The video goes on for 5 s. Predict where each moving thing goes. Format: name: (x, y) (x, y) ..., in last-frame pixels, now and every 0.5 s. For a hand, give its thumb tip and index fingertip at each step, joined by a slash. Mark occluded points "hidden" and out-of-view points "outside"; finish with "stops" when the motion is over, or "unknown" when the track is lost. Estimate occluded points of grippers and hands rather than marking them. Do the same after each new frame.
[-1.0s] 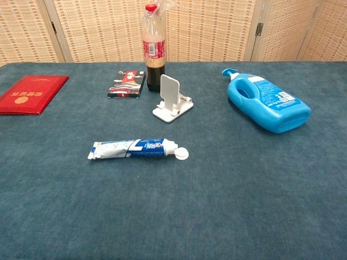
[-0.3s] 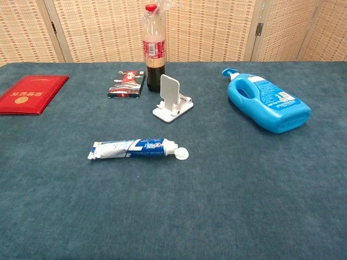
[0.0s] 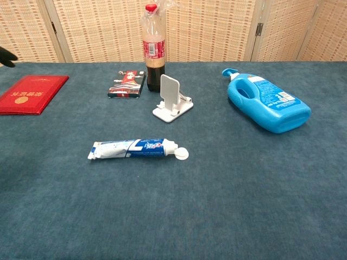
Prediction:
blue and white toothpaste tube: (136, 149) (136, 149) (136, 149) (136, 149) (135, 149) (135, 144) (138, 123) (142, 93) (150, 71) (154, 62) (155, 72)
left robot hand: (0, 106)/(17, 58) (79, 139)/(106, 93) (113, 150)/(134, 114) (130, 156)/(144, 131) (131, 159)/(142, 140) (131, 150)/(139, 134) (133, 129)/(140, 112) (133, 101)/(142, 80) (140, 82)/(150, 57) (144, 74)/(154, 46) (144, 83)/(155, 57)
right robot hand: outside outside outside outside outside outside outside outside (274, 73)/(295, 0) (236, 66)/(241, 0) (222, 60)/(222, 0)

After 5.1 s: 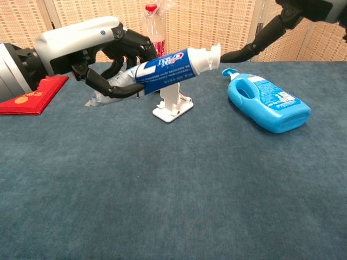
blue and white toothpaste tube: (156, 75) (146, 76) (142, 65) (144, 58) (146, 55) (146, 50) (143, 55) (138, 67) (130, 100) (122, 136) (123, 145)
left robot hand: (144, 86)/(156, 60) (137, 87)/(146, 60) (133, 77)/(141, 49) (134, 72)/(142, 42) (136, 69)/(143, 39) (138, 64)/(145, 34) (135, 68)/(143, 36) (130, 78)/(138, 50) (123, 109)/(133, 87) (115, 138)/(130, 117) (87, 126)/(111, 86)
right robot hand: (221, 59)/(220, 0) (216, 68)/(216, 0) (202, 47)/(211, 0) (190, 19)/(190, 1) (187, 0)/(165, 3) (169, 0)/(155, 0) (150, 0)/(146, 0) (175, 0)/(172, 0) (230, 0)/(220, 0) outside outside

